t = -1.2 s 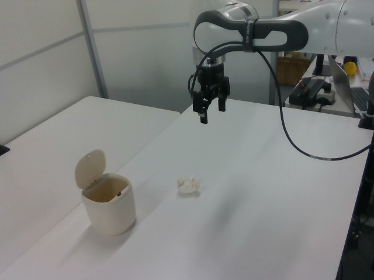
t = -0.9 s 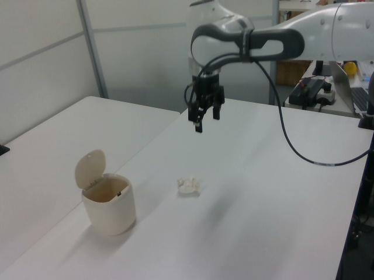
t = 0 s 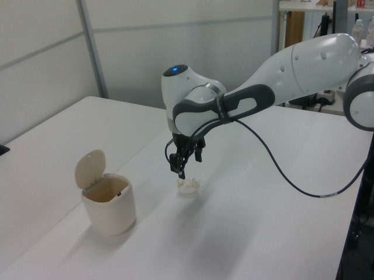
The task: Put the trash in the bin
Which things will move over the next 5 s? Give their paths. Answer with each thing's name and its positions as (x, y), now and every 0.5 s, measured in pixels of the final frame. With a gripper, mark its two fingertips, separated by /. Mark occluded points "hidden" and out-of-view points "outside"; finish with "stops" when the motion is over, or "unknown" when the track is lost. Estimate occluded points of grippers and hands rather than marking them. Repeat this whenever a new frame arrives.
crumpled white paper: (188, 185) (188, 185) (188, 185) (189, 183) (179, 163) (150, 160) (127, 175) (118, 189) (113, 201) stops
gripper: (199, 162)/(183, 178) (200, 173)/(185, 190) (200, 181)/(187, 197) (195, 186)/(190, 192) (182, 164)/(177, 168) (151, 158)/(145, 161) (125, 181)/(119, 183) (129, 181)/(109, 187) (147, 173)/(120, 183) (192, 147)/(172, 162) (213, 129)/(199, 143)

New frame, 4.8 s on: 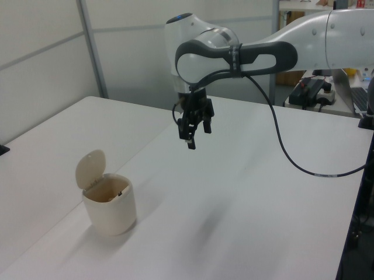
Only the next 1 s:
gripper: (208, 134)/(193, 148) (217, 128)/(202, 142) (217, 129)/(203, 143)

